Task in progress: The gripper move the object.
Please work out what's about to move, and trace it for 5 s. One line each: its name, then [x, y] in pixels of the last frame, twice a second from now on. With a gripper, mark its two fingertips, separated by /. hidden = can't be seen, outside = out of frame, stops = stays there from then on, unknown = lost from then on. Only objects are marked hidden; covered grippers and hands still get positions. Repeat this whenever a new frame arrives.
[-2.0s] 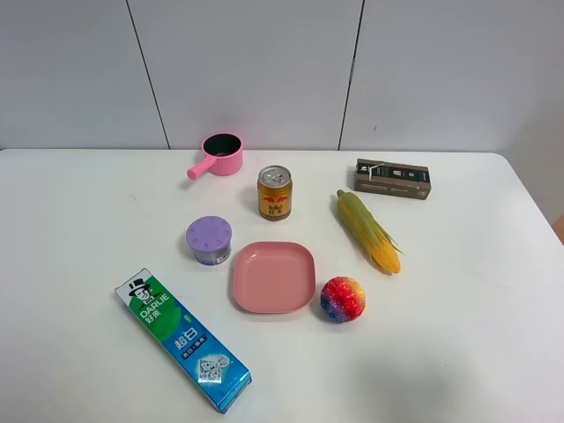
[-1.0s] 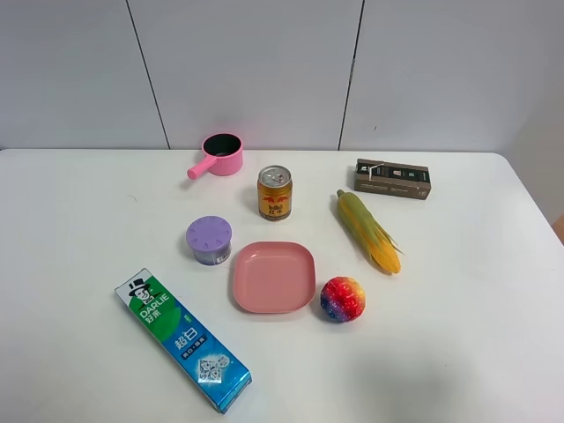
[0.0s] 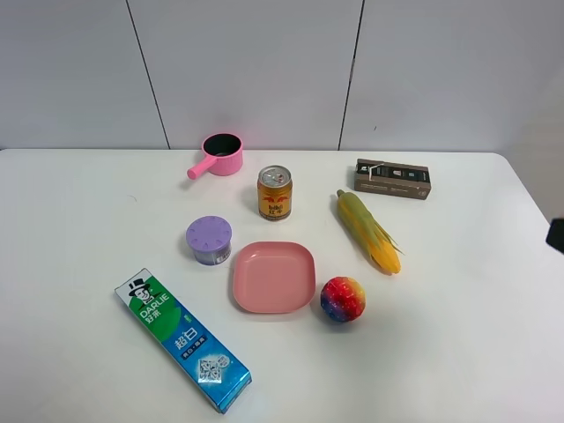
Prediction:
rainbow ball: [343, 299] [343, 299] [343, 299] [343, 299] [343, 299] [343, 299] [343, 299] [344, 299] [344, 299] [342, 299] [329, 237]
black robot gripper: outside outside [462, 212]/[494, 184] [367, 232]/[403, 208] [331, 278]/[366, 246] [342, 300]/[373, 266] [331, 292]/[363, 262] [327, 295]/[363, 266] [329, 320]/[364, 290] [332, 316]/[359, 288] [319, 253]/[346, 224]

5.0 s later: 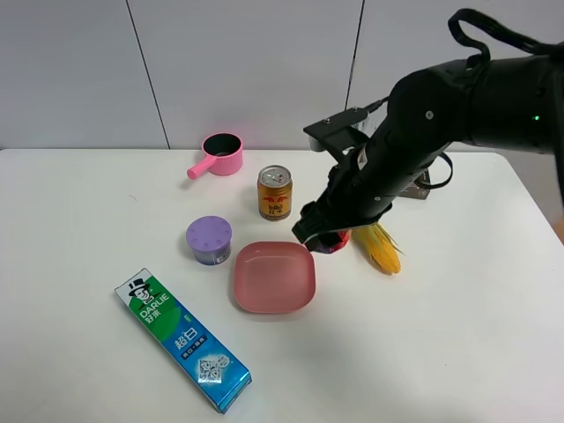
rainbow ball: [328, 231] [290, 245] [281, 261] [276, 267] [273, 267] stops
black robot gripper: [318, 248]/[345, 219] [279, 262]/[305, 233] [270, 277]/[296, 249] [266, 283]/[291, 255] [259, 284]/[291, 253] [277, 220]/[322, 189] outside outside outside outside outside

